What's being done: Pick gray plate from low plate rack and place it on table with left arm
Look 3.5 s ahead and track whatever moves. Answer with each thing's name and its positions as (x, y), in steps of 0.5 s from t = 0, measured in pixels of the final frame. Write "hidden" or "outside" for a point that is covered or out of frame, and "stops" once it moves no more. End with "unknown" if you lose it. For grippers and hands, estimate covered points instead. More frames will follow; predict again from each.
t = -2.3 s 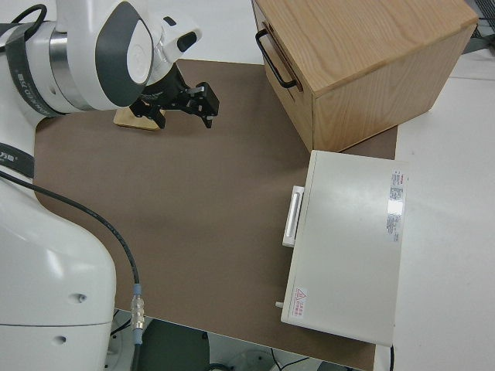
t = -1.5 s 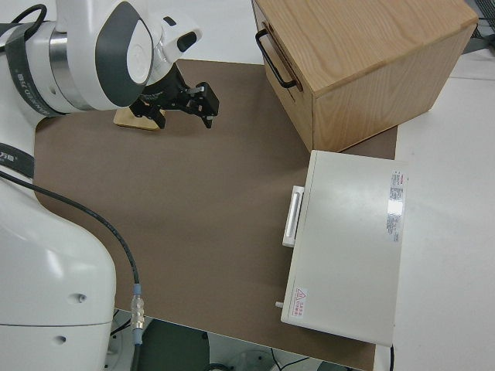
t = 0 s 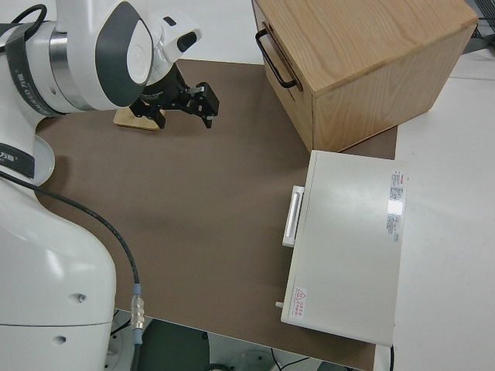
gray plate: (23, 161) (25, 177) (26, 187) stops

